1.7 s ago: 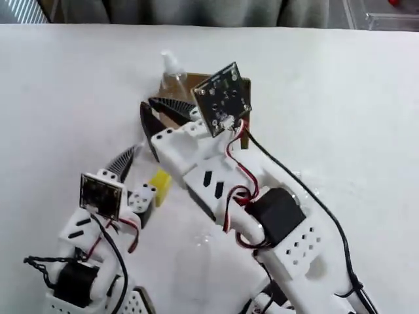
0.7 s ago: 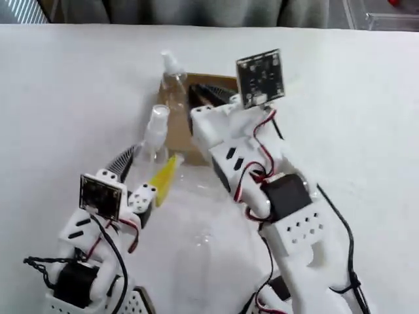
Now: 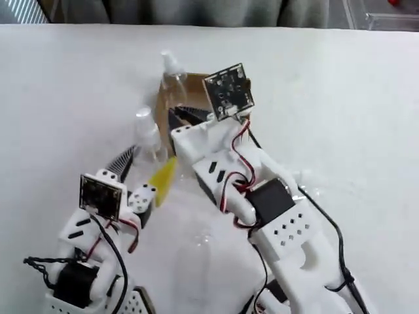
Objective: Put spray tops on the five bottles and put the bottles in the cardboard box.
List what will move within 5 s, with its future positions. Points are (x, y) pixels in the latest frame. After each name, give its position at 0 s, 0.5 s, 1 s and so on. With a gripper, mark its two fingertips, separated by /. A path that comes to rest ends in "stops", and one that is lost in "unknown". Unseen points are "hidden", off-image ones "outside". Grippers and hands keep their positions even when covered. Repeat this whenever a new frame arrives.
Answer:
clear plastic bottle: (150, 165) (149, 165) (149, 166) (148, 159) (145, 148) (143, 136) (146, 145) (150, 158) (150, 156) (145, 142) (149, 125)
white spray top: (148, 128) (148, 129) (150, 130) (148, 121) (141, 108) (135, 94) (139, 104) (144, 119) (140, 125) (130, 117) (130, 95)
left gripper: (137, 145)/(176, 156) (137, 145)/(174, 159) (138, 145)/(173, 160) (137, 139)/(171, 152) (134, 128)/(168, 138) (130, 118)/(165, 124) (131, 125)/(170, 133) (134, 137)/(177, 147) (131, 137)/(176, 146) (122, 126)/(169, 129) (127, 108)/(169, 108)
right gripper: (170, 109)/(175, 107) (151, 90)/(157, 87) (152, 99)/(158, 96) (157, 129)/(162, 125) (156, 160)/(160, 157) (154, 192)/(158, 188) (153, 203)/(158, 194) (153, 208)/(158, 194) (156, 201)/(161, 190) (183, 175)/(187, 170) (231, 142)/(236, 140)

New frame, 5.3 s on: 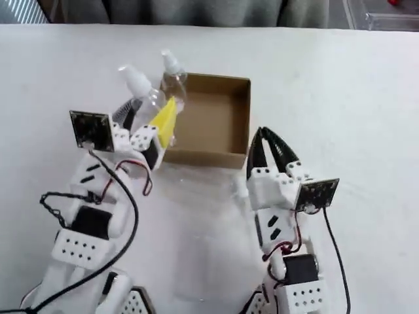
clear spray bottle with white top: (174, 82) (174, 82) (175, 82) (175, 82) (175, 81) (175, 79) (176, 74) (176, 73) (175, 75) (175, 77) (175, 79)
clear plastic bottle: (156, 114) (164, 104) (170, 98) (173, 97) (173, 100) (171, 102) (171, 103) (171, 103) (171, 104) (172, 106) (173, 108)
white spray top: (136, 80) (147, 74) (156, 68) (164, 68) (165, 71) (165, 74) (163, 75) (162, 75) (164, 76) (166, 78) (168, 80)
left gripper: (135, 97)/(174, 97) (146, 91)/(181, 90) (154, 83)/(188, 83) (161, 84)/(193, 84) (161, 87)/(192, 87) (159, 88)/(190, 88) (158, 88)/(188, 89) (158, 89)/(188, 90) (158, 90)/(189, 91) (158, 92)/(190, 94) (158, 94)/(191, 97)
right gripper: (259, 128)/(264, 127) (285, 165)/(290, 163) (291, 176)/(296, 174) stops

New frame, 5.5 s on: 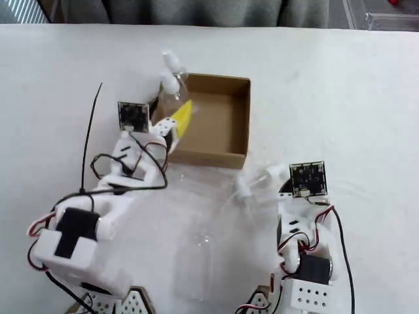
large clear plastic bottle: (194, 264) (194, 264) (194, 264) (194, 264) (194, 264) (194, 264) (194, 264) (193, 264) (192, 264) (191, 264) (171, 241)
left gripper: (158, 97)/(191, 100) (156, 123)/(190, 129) (152, 150)/(187, 157) (126, 172)/(162, 175) (118, 186)/(153, 188) (116, 187)/(150, 194) (148, 208)/(181, 219) (163, 221)/(197, 233) (172, 232)/(207, 243) (181, 243)/(217, 253) (159, 221)/(194, 229)

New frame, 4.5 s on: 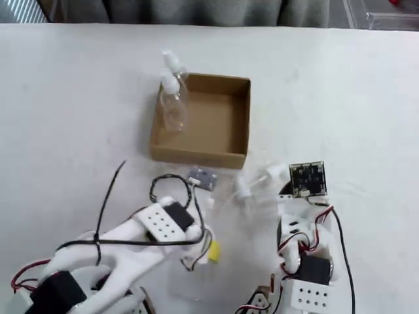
large clear plastic bottle: (191, 264) (171, 241) (151, 219) (146, 212) (150, 216) (153, 219) (156, 221) (154, 222) (138, 207) (124, 195) (118, 194)
left gripper: (181, 243)/(217, 253) (159, 221)/(194, 229) (136, 199)/(171, 205) (129, 193)/(167, 200) (133, 198)/(175, 209) (137, 202)/(180, 215) (140, 203)/(183, 215) (141, 205)/(179, 215) (123, 191)/(158, 195) (106, 182)/(140, 181) (100, 184)/(132, 179)
right gripper: (290, 181)/(295, 179) (290, 181)/(295, 179) (290, 181)/(295, 179) (290, 181)/(295, 179) (290, 181)/(295, 179) (290, 181)/(295, 179) (290, 181)/(295, 179) (290, 181)/(295, 179) (292, 181)/(297, 179) (295, 176)/(300, 175) (297, 166)/(304, 165)

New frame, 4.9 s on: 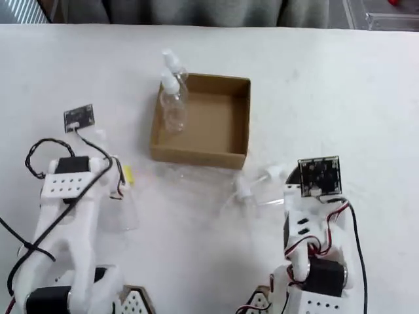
large clear plastic bottle: (118, 194) (118, 194) (118, 194) (118, 194) (118, 194) (119, 191) (126, 182) (140, 171) (151, 174) (158, 175) (158, 178)
white spray top: (270, 173) (270, 173) (270, 173) (270, 173) (270, 173) (272, 170) (279, 158) (290, 138) (323, 111) (339, 102) (289, 116)
white spray top: (296, 177) hidden hidden hidden hidden hidden hidden hidden hidden (310, 177) hidden
left gripper: (100, 184)/(132, 179) (100, 184)/(132, 179) (100, 184)/(132, 179) (100, 184)/(132, 180) (100, 184)/(132, 180) (101, 178)/(133, 175) (108, 164)/(142, 163) (124, 151)/(161, 151) (137, 154)/(176, 161) (145, 157)/(187, 169) (146, 161)/(187, 174)
right gripper: (298, 167)/(304, 166) (296, 162)/(303, 162) (274, 167)/(287, 167) (271, 165)/(299, 171) (270, 167)/(294, 175) (272, 166)/(288, 171) (277, 153)/(291, 156) (283, 134)/(298, 132) (311, 107)/(343, 105) (326, 101)/(372, 97) (279, 114)/(320, 107)

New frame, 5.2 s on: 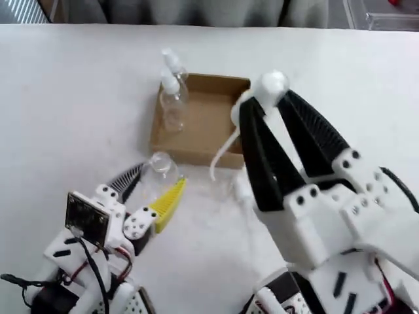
large clear plastic bottle: (158, 181) (158, 181) (149, 176) (149, 176) (149, 177) (149, 179) (148, 179) (148, 180) (146, 175) (141, 162) (137, 148)
white spray top: (256, 103) (213, 61) (170, 58) (153, 67) (147, 83) (151, 106) (150, 118) (149, 129) (145, 132) (135, 123) (125, 113)
left gripper: (145, 163)/(185, 178) (145, 163)/(185, 178) (136, 160)/(176, 172) (136, 160)/(177, 173) (136, 160)/(175, 175) (136, 160)/(172, 179) (136, 160)/(171, 180) (136, 160)/(170, 181) (133, 154)/(168, 173) (125, 142)/(164, 152) (117, 129)/(160, 131)
right gripper: (248, 99)/(283, 91) (202, 53)/(231, 46) (157, 52)/(184, 42) (139, 63)/(166, 51) (134, 77)/(156, 65) (138, 104)/(158, 95) (139, 111)/(154, 103) (140, 117)/(149, 112) (147, 127)/(152, 123) (161, 142)/(167, 138) (176, 156)/(181, 153)

